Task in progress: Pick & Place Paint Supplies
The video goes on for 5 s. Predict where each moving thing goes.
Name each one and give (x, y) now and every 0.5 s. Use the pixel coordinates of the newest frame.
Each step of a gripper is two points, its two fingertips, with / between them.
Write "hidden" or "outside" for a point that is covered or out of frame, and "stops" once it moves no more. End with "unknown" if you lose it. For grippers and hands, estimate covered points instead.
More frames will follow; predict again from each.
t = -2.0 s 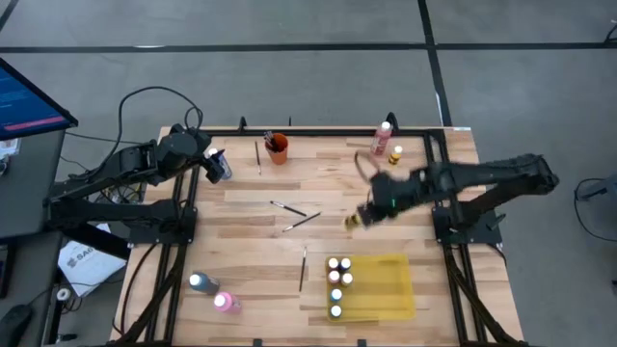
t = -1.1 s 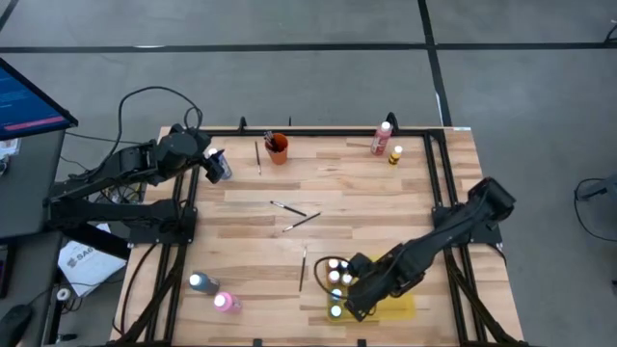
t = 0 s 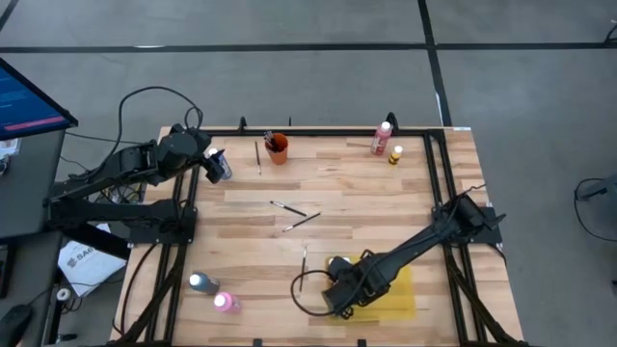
small golden yellow paint bottle: (395, 155) (395, 155) (395, 155) hidden hidden (395, 155) (395, 155) (395, 155) (395, 155) (394, 156) (384, 170)
robot's right gripper: (348, 288)/(352, 281) (343, 289)/(350, 279) (348, 273)/(355, 262) (367, 169)/(379, 164) (386, 141)/(399, 137) (390, 153)/(402, 149) (388, 152)/(399, 148) (392, 144)/(403, 140) (391, 154)/(402, 151) (391, 153)/(398, 151) (390, 160)/(396, 158)

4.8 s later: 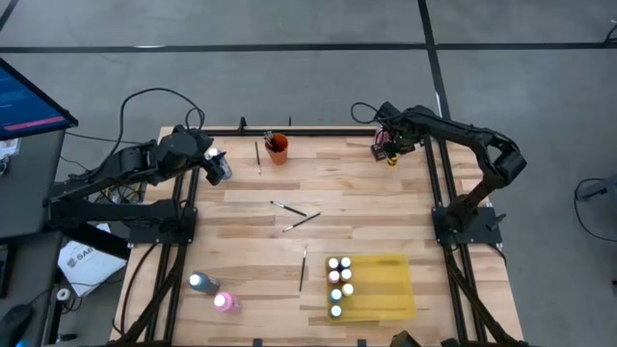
small golden yellow paint bottle: (393, 156) (373, 186) (364, 264) (364, 300) hidden hidden hidden hidden hidden hidden hidden
robot's left gripper: (214, 140)/(225, 151) (214, 140)/(225, 151) (214, 140)/(225, 151) (214, 140)/(225, 151) (214, 140)/(225, 151) (214, 140)/(225, 151) (214, 140)/(225, 151) (214, 141)/(225, 152) (223, 191)/(224, 204) (199, 241)/(193, 254) (186, 265)/(177, 281)
robot's right gripper: (391, 155)/(397, 153) (379, 181)/(385, 179) (364, 260)/(367, 256) (368, 298)/(371, 293) (361, 306)/(364, 298) (356, 309)/(358, 301) (348, 309)/(351, 301) (349, 309)/(352, 298) (348, 313)/(353, 296) (346, 311)/(351, 294) (343, 306)/(348, 289)

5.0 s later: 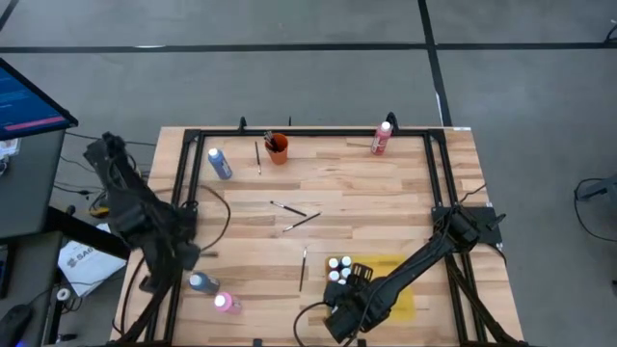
large dark teal paint bottle: (204, 283) (204, 283) (204, 283) (204, 284) (203, 284) (210, 273) (236, 248) (265, 224) (271, 220) stops
robot's left gripper: (185, 267)/(176, 283) (191, 270)/(184, 288) (199, 270)/(192, 288) (199, 276)/(194, 288) (197, 276)/(194, 283) (203, 262)/(201, 269) (228, 239)/(226, 246) (255, 216)/(254, 223) (265, 215)/(265, 222) (270, 213)/(269, 221) (271, 212)/(270, 220)
robot's right gripper: (343, 306)/(348, 289) (343, 306)/(348, 289) (342, 306)/(348, 289) (342, 306)/(348, 289) (342, 302)/(347, 285) (335, 283)/(339, 268) (285, 237)/(290, 220) (265, 230)/(269, 212) (268, 230)/(272, 211) stops

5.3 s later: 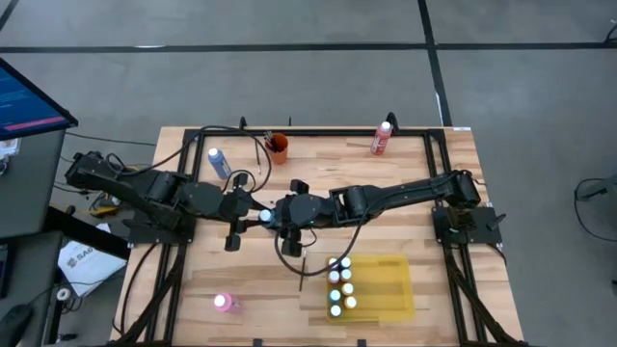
large dark teal paint bottle: (274, 219) (274, 217) (292, 225) (339, 241) (364, 253) (367, 259) (363, 263) (362, 266) (361, 268) stops
robot's left gripper: (271, 209)/(270, 219) (263, 196)/(263, 210) (244, 176)/(245, 191) (242, 175)/(243, 190) (242, 175)/(243, 189) (241, 172)/(243, 187) (241, 169)/(243, 183) (240, 167)/(243, 181) (242, 178)/(242, 197) (236, 198)/(232, 221) (217, 223)/(209, 243)
robot's right gripper: (269, 224)/(271, 211) (271, 223)/(274, 210) (291, 230)/(293, 216) (345, 239)/(350, 227) (364, 252)/(370, 242) (367, 258)/(374, 248) (361, 266)/(367, 257) (360, 267)/(367, 256) (358, 273)/(366, 259) (355, 273)/(362, 257) (353, 268)/(361, 251)

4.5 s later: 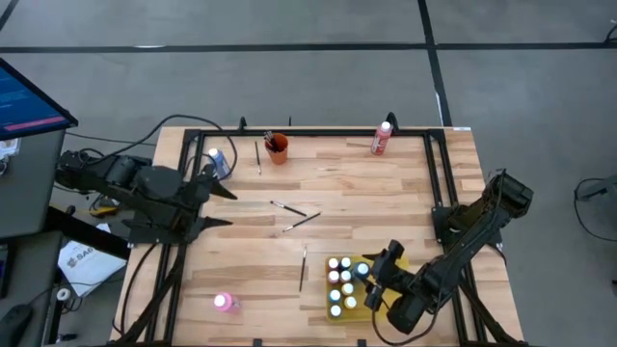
large bright pink paint bottle: (228, 304) (228, 304) (228, 304) (228, 304) (228, 304) (228, 304) (228, 300) (242, 276) (282, 235) (318, 240) (339, 270)
robot's left gripper: (236, 198)/(232, 221) (217, 223)/(209, 243) (203, 253)/(193, 274) (213, 275)/(202, 298) (225, 293)/(213, 317) (227, 290)/(219, 311) (225, 295)/(222, 303) (233, 272)/(231, 279) (269, 222)/(268, 229) (308, 229)/(308, 236) (324, 263)/(323, 271)
robot's right gripper: (355, 273)/(362, 257) (353, 268)/(361, 251) (347, 258)/(356, 241) (345, 254)/(353, 238) (342, 256)/(350, 240) (341, 257)/(349, 241) (340, 255)/(349, 239) (339, 251)/(348, 235) (346, 240)/(353, 224) (372, 222)/(380, 208) (377, 216)/(386, 202)

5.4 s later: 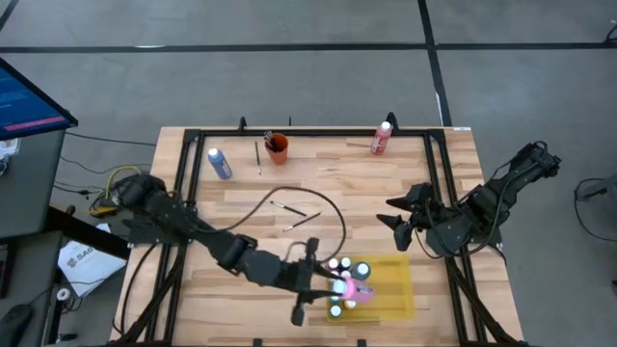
large bright pink paint bottle: (354, 290) (362, 296) (364, 297) (362, 295) (360, 294) (359, 294) (360, 293) (361, 291) stops
robot's left gripper: (343, 285)/(342, 293) (364, 303)/(362, 311) (363, 297)/(362, 304) (363, 295)/(362, 302) (361, 293)/(359, 300) (361, 292)/(359, 302) (362, 289)/(359, 300) (343, 252)/(340, 267) (236, 139)/(245, 149) (215, 144)/(227, 151) (215, 147)/(231, 155)
robot's right gripper: (378, 216)/(387, 202) (377, 215)/(386, 203) (377, 216)/(387, 204) (377, 217)/(387, 204) (377, 217)/(387, 204) (377, 217)/(387, 204) (377, 216)/(387, 204) (376, 210)/(386, 199) (368, 194)/(378, 181) (367, 176)/(380, 165) (368, 169)/(381, 159)

